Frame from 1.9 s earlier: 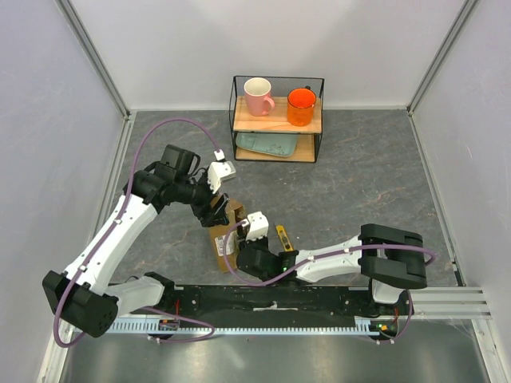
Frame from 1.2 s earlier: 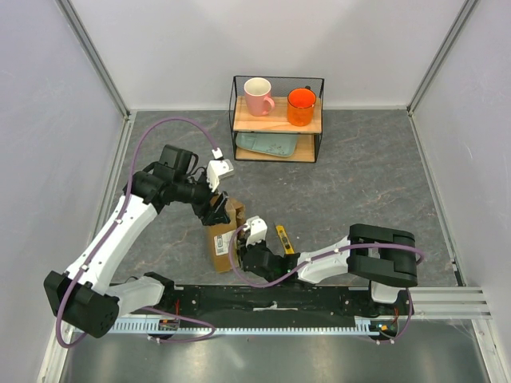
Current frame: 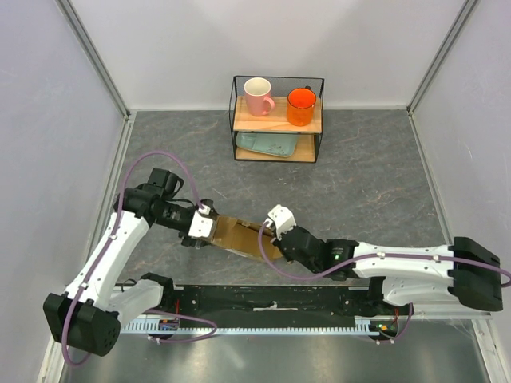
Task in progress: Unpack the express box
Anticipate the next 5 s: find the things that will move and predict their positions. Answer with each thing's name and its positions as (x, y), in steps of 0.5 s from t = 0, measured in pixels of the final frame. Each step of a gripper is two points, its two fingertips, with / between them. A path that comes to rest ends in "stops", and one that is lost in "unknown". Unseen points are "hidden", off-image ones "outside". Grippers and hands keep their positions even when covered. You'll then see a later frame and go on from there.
brown cardboard box: (244, 239) (232, 228) (233, 227) (235, 227) (235, 227) (241, 226) (253, 225) (246, 227) (234, 232) (231, 231) (229, 229)
white patterned packet: hidden hidden hidden hidden hidden hidden (259, 226) (250, 230) (239, 237) stops
robot's left gripper: (221, 220)/(215, 244) (216, 205)/(213, 235) (206, 217)/(210, 247) (204, 218)/(212, 246) (203, 204)/(213, 231) (197, 214)/(206, 242) (194, 206)/(204, 234) (209, 199)/(217, 231) (217, 204)/(220, 229) (218, 221)/(218, 221) (217, 208)/(217, 208)
robot's right gripper: (278, 237)/(278, 237) (270, 231)/(270, 231) (267, 216)/(267, 216) (269, 212)/(269, 212) (273, 215)/(273, 215) (279, 217)/(279, 217) (291, 213)/(291, 213) (280, 214)/(280, 214) (264, 215)/(264, 215) (258, 216)/(260, 214) (253, 224)/(266, 204)

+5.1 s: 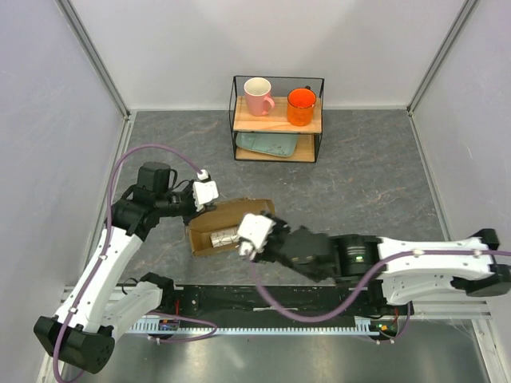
brown cardboard box: (232, 227) (235, 224) (236, 228) (236, 230) (237, 234) (237, 238) (237, 242) stops
white patterned packet: (236, 235) (247, 225) (248, 228) (248, 231) (247, 238) (246, 246) (246, 253) (247, 260) (248, 265) stops
robot's left gripper: (217, 206)/(217, 206) (220, 205)/(220, 205) (220, 214)/(220, 214) (221, 219)/(221, 219) (221, 225)/(221, 225) (220, 232)/(220, 232) (224, 226)/(224, 226) (223, 223)/(223, 223) (219, 225)/(219, 225) (221, 222)/(221, 222) (224, 218)/(224, 218)
robot's right gripper: (241, 236)/(250, 216) (237, 236)/(243, 219) (233, 244)/(237, 226) (231, 246)/(236, 229) (237, 242)/(244, 229) (234, 251)/(240, 235) (235, 255)/(240, 239) (244, 266)/(245, 249) (243, 269)/(241, 248) (243, 272)/(239, 249) (241, 270)/(239, 253)

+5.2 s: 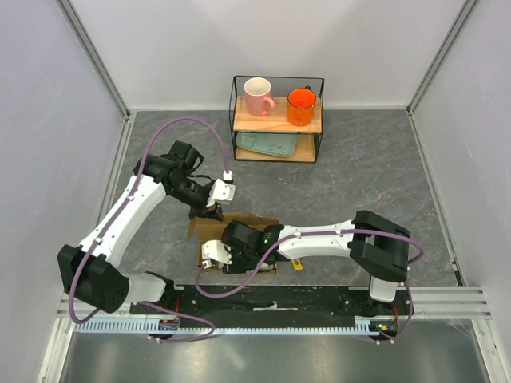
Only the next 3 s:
brown cardboard box: (236, 243) (239, 236) (239, 225) (241, 218) (244, 220) (246, 224) (246, 225)
white patterned packet: (248, 265) (246, 250) hidden hidden (323, 219) stops
robot's left gripper: (224, 219)/(224, 219) (226, 210)/(226, 210) (221, 203)/(221, 203) (228, 194)/(228, 194) (230, 192)/(233, 217) (225, 170)/(234, 199) (192, 171)/(211, 189)
robot's right gripper: (241, 268)/(240, 253) (238, 247)/(239, 230) (272, 224)/(281, 208) (318, 203)/(332, 196) (316, 212)/(330, 206) (308, 202)/(334, 193) (300, 186)/(327, 179)

